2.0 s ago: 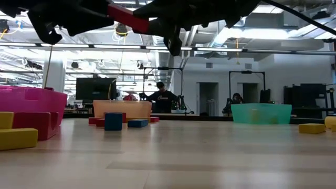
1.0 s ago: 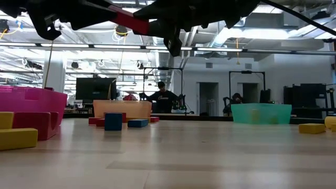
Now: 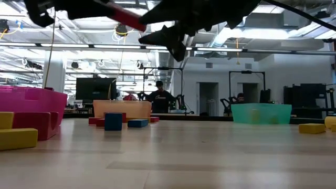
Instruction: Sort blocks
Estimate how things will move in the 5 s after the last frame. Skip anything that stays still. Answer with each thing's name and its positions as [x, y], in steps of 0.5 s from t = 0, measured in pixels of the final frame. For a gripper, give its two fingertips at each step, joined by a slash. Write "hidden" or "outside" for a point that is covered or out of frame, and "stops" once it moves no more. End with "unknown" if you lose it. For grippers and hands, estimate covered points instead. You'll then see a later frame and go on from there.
flat red block: [126, 17] [86, 26] [54, 33] hidden [1, 76] hidden hidden hidden hidden hidden hidden
robot's left gripper: [118, 9]/[115, 11] [86, 9]/[83, 10] [43, 27]/[39, 26] [7, 41]/[1, 39] outside outside outside outside [28, 78]/[10, 75] [65, 39]/[55, 38] [87, 32]/[79, 32]
robot's right gripper: [138, 20]/[139, 39] [147, 42]/[149, 58] [151, 47]/[152, 63] [151, 47]/[152, 62] [155, 50]/[155, 65] [175, 71]/[175, 84] [181, 75]/[180, 88] stops

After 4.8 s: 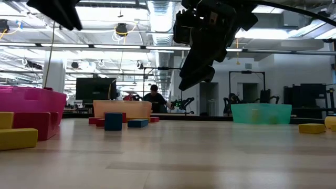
robot's left gripper: [82, 29]/[74, 30] [66, 57]/[54, 59] [49, 75]/[33, 79] [57, 71]/[44, 76] [65, 66]/[52, 73] [25, 77]/[1, 78] [67, 54]/[52, 59] [89, 35]/[73, 39] [78, 15]/[59, 16] outside outside

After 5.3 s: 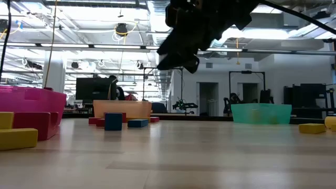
robot's left gripper: outside outside outside outside outside outside [93, 2]/[91, 2] outside [122, 0]/outside outside [100, 49]/[95, 53]
robot's right gripper: [157, 51]/[158, 67] [151, 39]/[151, 56] [155, 30]/[152, 53] [162, 34]/[158, 58] outside/[147, 28] outside outside outside outside outside [136, 22]/[138, 23]

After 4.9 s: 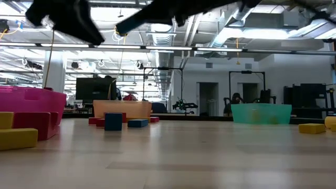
long blue block: [132, 22] [136, 30] [139, 38] [141, 45] [134, 59] [124, 80] [123, 91] [126, 102] hidden hidden hidden
robot's left gripper: [105, 40]/[100, 44] [95, 55]/[92, 58] [97, 58]/[93, 62] [95, 65]/[90, 66] [99, 71]/[92, 72] [94, 55]/[83, 54] [91, 52]/[78, 50] [91, 52]/[77, 50] [89, 52]/[74, 50] stops
robot's right gripper: [135, 17]/[137, 19] [138, 29]/[140, 31] [140, 35]/[142, 37] [145, 41]/[147, 42] [133, 58]/[135, 60] [122, 81]/[124, 82] [123, 89]/[125, 90] [127, 96]/[130, 98] [124, 94]/[129, 98] [127, 56]/[131, 60] [169, 50]/[170, 57]

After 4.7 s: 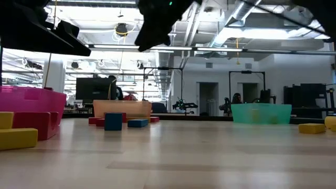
flat yellow block: hidden hidden hidden hidden hidden hidden hidden hidden hidden [222, 39] [236, 59]
robot's left gripper: [88, 52]/[73, 50] [88, 52]/[73, 51] [89, 51]/[73, 51] [89, 50]/[74, 50] [93, 48]/[79, 48] [95, 49]/[80, 48] stops
robot's right gripper: [135, 45]/[139, 51] [205, 57]/[202, 63] [298, 55]/[275, 64] outside outside outside outside outside [303, 53]/[293, 55] [220, 43]/[221, 42] [237, 62]/[239, 61]

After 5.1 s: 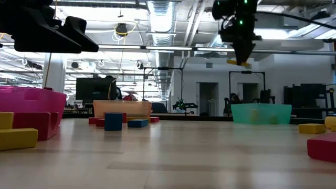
flat yellow block: [238, 63] [255, 86] [262, 100] [261, 101] hidden hidden hidden hidden hidden hidden hidden
robot's left gripper: [96, 48]/[81, 49] [96, 50]/[80, 52] [97, 52]/[83, 53] [98, 52]/[84, 53] [98, 53]/[84, 54] [98, 53]/[84, 54] [97, 53]/[83, 54] [74, 68]/[49, 66] [106, 71]/[92, 75] [102, 96]/[88, 102] [117, 113]/[102, 120]
robot's right gripper: [239, 66]/[242, 65] [256, 90]/[259, 89] [263, 103]/[267, 102] [261, 104]/[264, 103] [260, 104]/[266, 103] [259, 104]/[265, 103] [252, 89]/[259, 88] [249, 58]/[254, 62] [249, 54]/[251, 60] [256, 65]/[254, 72] [250, 68]/[248, 76]

